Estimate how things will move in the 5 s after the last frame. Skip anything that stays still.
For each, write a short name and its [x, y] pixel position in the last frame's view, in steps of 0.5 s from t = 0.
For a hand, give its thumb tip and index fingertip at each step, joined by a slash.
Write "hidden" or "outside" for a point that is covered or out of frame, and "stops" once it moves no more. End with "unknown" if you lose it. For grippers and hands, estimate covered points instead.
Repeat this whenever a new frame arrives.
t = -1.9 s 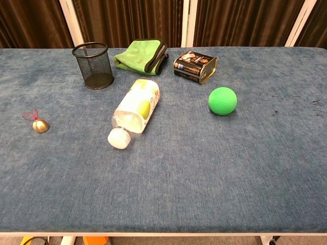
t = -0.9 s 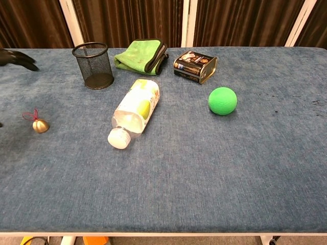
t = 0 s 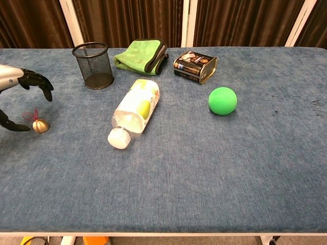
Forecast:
small brass bell with red string: [40, 126] [40, 126] [41, 126] [41, 125] [41, 125] [41, 125] [41, 125] [41, 125] [41, 125] [41, 124] [38, 117]
left robot hand: [29, 129]/[51, 100] [33, 129]/[50, 105] [37, 125]/[51, 107] [37, 124]/[47, 111] [36, 123]/[44, 114] [38, 123]/[42, 115] [38, 122]/[42, 115] [39, 121]/[41, 116] [39, 121]/[39, 117] [39, 121]/[38, 117] [36, 113]/[34, 110]

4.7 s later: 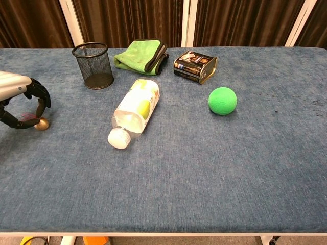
small brass bell with red string: [41, 124] [36, 112] [18, 62] [21, 74] [30, 86] [33, 89] [40, 105] [43, 119] [45, 120] [42, 121] [42, 123]
left robot hand: [39, 120]/[38, 117] [34, 109]/[32, 105] [15, 55]/[13, 50] [20, 67]/[17, 63] [27, 79]/[25, 75] [30, 83]/[27, 79] [38, 102]/[35, 98] [42, 116]/[40, 112] [44, 117]/[42, 113] [41, 118]/[39, 114] [40, 118]/[46, 110]

